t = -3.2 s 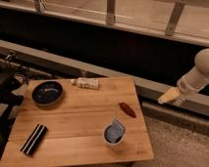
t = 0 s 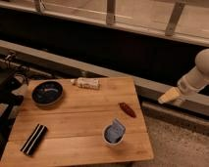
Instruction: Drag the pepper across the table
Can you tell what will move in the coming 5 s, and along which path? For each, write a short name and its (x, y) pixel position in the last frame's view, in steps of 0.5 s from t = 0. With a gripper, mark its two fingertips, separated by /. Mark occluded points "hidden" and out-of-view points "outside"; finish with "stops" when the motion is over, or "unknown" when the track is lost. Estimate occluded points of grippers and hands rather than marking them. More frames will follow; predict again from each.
robot's right gripper: (161, 102)/(183, 95) (161, 102)/(183, 95) (160, 102)/(183, 93) (142, 97)/(165, 87) (131, 94)/(153, 84) (128, 97)/(149, 85) (119, 98)/(139, 85) (119, 101)/(137, 86) (116, 104)/(134, 89) (115, 106)/(132, 91) (114, 108)/(130, 93)

